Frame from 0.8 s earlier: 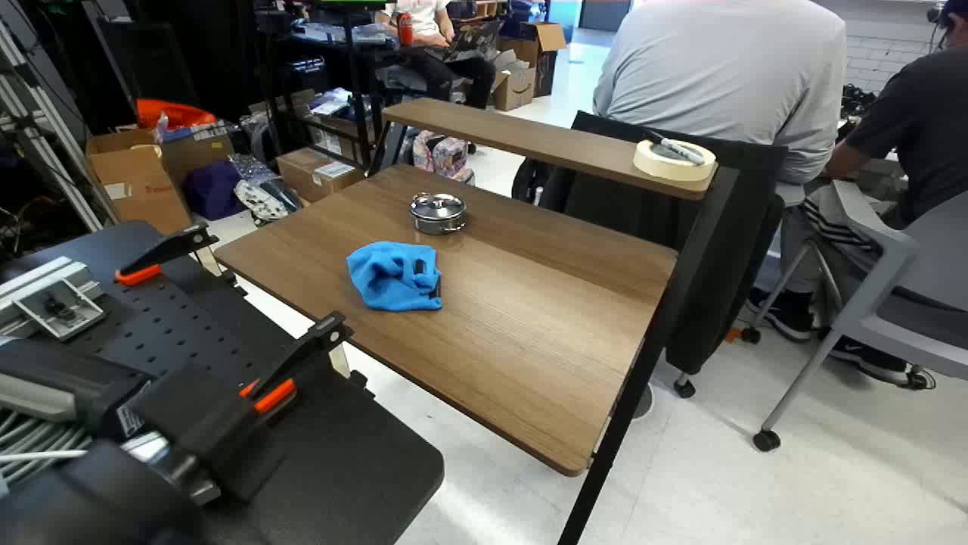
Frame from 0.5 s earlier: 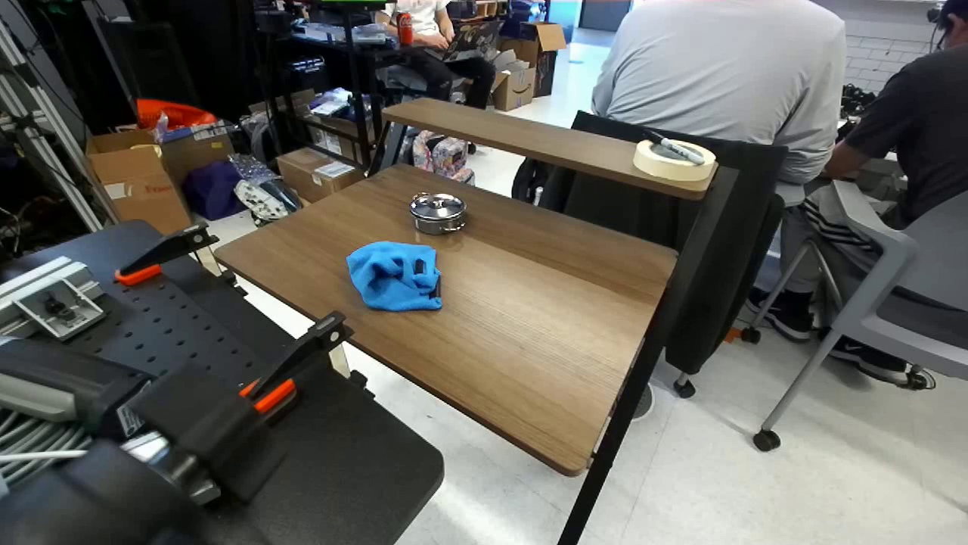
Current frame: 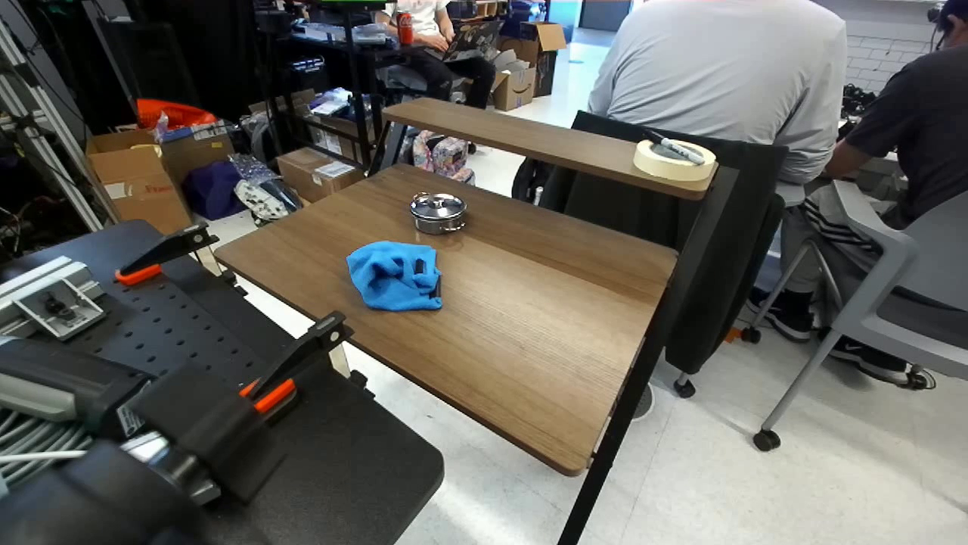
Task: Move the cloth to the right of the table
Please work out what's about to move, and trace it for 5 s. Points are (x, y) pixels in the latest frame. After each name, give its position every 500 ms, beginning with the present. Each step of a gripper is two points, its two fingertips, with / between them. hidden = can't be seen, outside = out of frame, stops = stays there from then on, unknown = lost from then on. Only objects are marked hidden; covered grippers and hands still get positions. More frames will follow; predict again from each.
blue cloth: (396, 277) (396, 277) (396, 277) (396, 277) (396, 277) (396, 277) (396, 277) (396, 277) (397, 277) (402, 279) (426, 279)
gripper: outside outside (274, 116)/(242, 115) (338, 205)/(299, 198) (384, 249)/(340, 240) (390, 254)/(347, 243) (387, 255)/(343, 243) (397, 262)/(354, 247) (408, 276)/(368, 259) (414, 289)/(376, 271) (441, 291)/(403, 273)

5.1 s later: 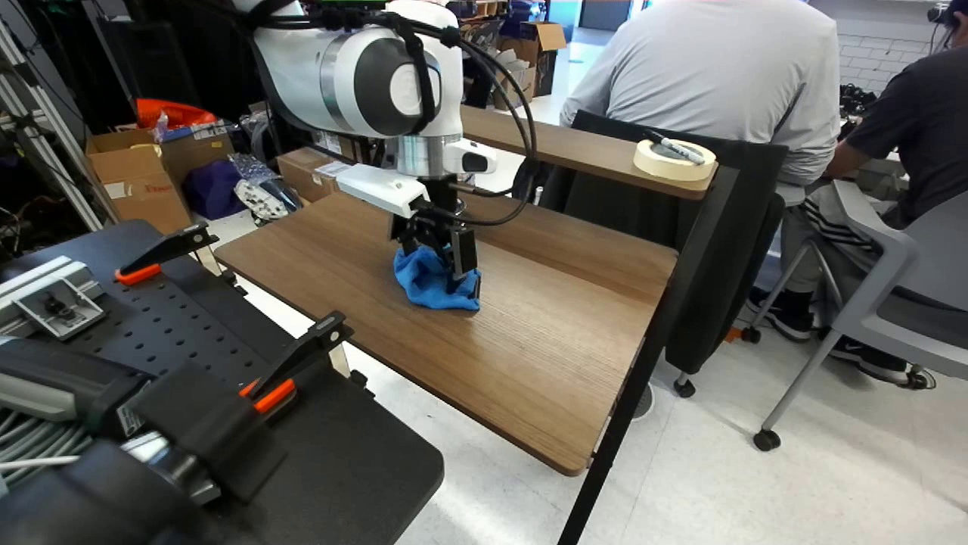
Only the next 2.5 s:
blue cloth: (437, 280) (493, 294) (532, 315) (539, 319) (546, 323) (551, 325)
gripper: (452, 292)/(414, 273) (509, 309)/(469, 284) (548, 338)/(508, 305) (565, 348)/(524, 312) (565, 336)/(517, 300) (533, 333)/(480, 296)

